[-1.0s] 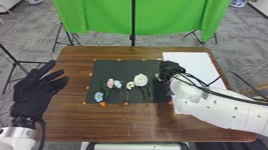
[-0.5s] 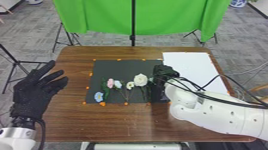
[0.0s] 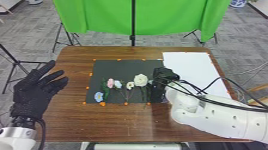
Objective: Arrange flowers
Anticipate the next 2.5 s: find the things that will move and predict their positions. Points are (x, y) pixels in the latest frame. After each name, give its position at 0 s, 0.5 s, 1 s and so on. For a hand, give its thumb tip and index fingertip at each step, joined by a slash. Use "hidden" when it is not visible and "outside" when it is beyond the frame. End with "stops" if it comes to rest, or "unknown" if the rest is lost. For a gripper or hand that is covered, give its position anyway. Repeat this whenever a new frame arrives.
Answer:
left hand: (67, 79)/(54, 62) (67, 79)/(54, 62) (66, 80)/(53, 63) (64, 81)/(52, 64) (57, 83)/(41, 66) (56, 83)/(39, 67)
right hand: (152, 87)/(152, 84) (152, 86)/(152, 82) (154, 80)/(155, 75) (155, 73)/(158, 65) (176, 70)/(173, 55) (183, 70)/(186, 55)

